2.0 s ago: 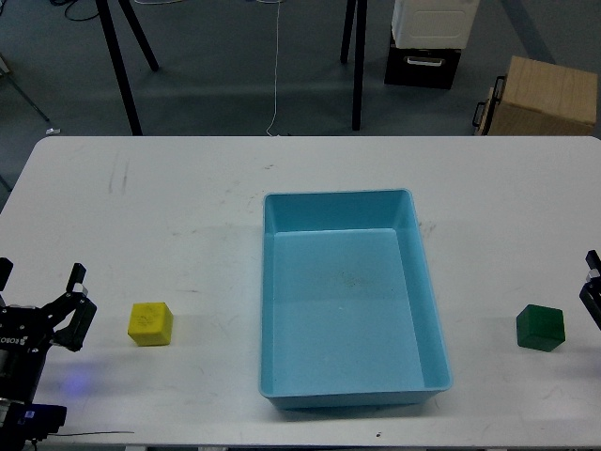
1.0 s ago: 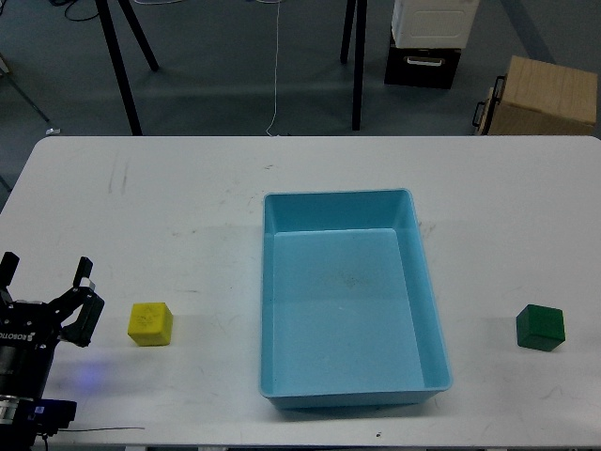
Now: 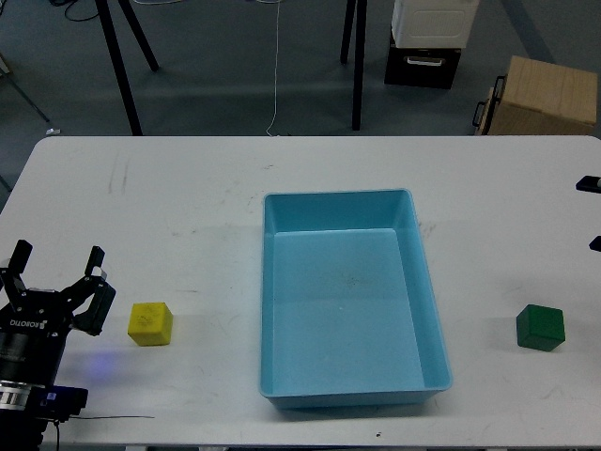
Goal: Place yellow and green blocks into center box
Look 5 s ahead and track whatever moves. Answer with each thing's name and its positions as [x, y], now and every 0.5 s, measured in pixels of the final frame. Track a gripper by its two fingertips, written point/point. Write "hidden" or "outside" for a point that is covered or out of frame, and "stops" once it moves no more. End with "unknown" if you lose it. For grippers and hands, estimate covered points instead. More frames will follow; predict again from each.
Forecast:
green block: [540, 328] [540, 328] [540, 328] [540, 328] [542, 320] [549, 294] [440, 277] [369, 282] [356, 309] [346, 332] [346, 332]
robot's left gripper: [34, 245]/[101, 252] [38, 249]/[103, 256] [41, 247]/[105, 253] [51, 257]/[114, 263] [57, 258]/[119, 264] [63, 258]/[124, 265] stops
robot's right gripper: [589, 166]/[589, 226] [580, 283]/outside [548, 302]/[599, 326] [514, 314]/[567, 330] [522, 325]/[533, 328] [544, 291]/[545, 291] [427, 240]/[428, 240] [357, 278]/[368, 281] [345, 303]/[363, 309] [336, 295]/[382, 311] [383, 149]/[413, 198]

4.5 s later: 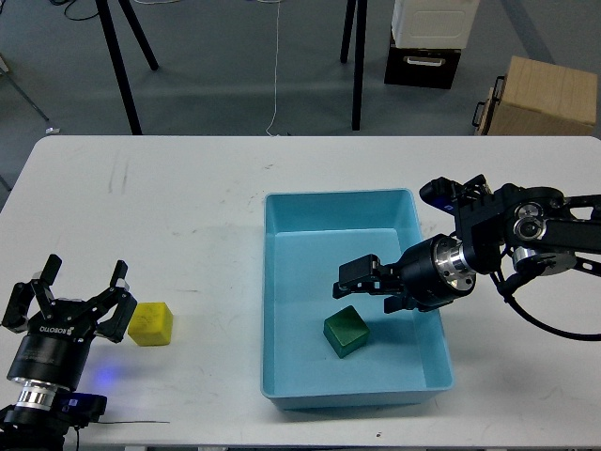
robot's left gripper: [65, 259]/[126, 266] [65, 259]/[125, 266] [66, 256]/[126, 263] [66, 256]/[127, 263] [65, 251]/[127, 258] [61, 235]/[125, 242] outside/[47, 199] outside outside/[74, 41] [211, 63]/[177, 108] [187, 232]/[134, 219]
robot's right gripper: [336, 290]/[381, 307] [395, 133]/[424, 184] outside/[459, 71] outside/[568, 51] outside/[586, 226] outside/[586, 248] outside/[591, 254] outside/[584, 255] outside/[595, 252] outside outside

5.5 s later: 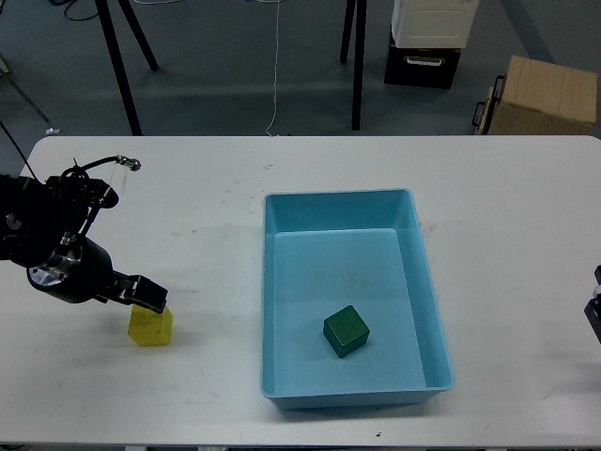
yellow block: [150, 324] [150, 324] [150, 324] [150, 324] [137, 322] [186, 294] [285, 270] [324, 279] [328, 278] [327, 308] [342, 326]
robot's left gripper: [156, 300]/[104, 291] [165, 304]/[115, 299] [165, 306]/[115, 301] [161, 315]/[121, 311] [132, 313]/[132, 313] [186, 231]/[186, 231] [291, 258]/[291, 258] [327, 253]/[327, 253] [329, 260]/[329, 260] [332, 296]/[329, 294] [354, 319]/[329, 302]

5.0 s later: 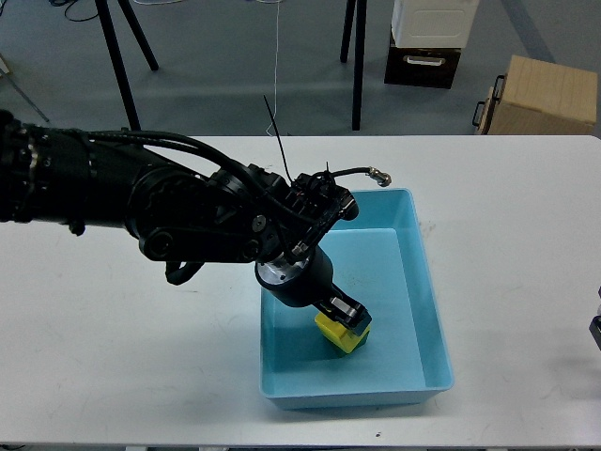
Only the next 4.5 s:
robot's left gripper: [355, 318]/[329, 302] [361, 309]/[324, 287] [401, 233]/[357, 215] outside outside outside outside/[30, 88] outside/[59, 226] [37, 282]/[108, 292] [44, 271]/[116, 283]
robot's right gripper: outside outside outside outside outside outside outside outside outside outside/[599, 284]

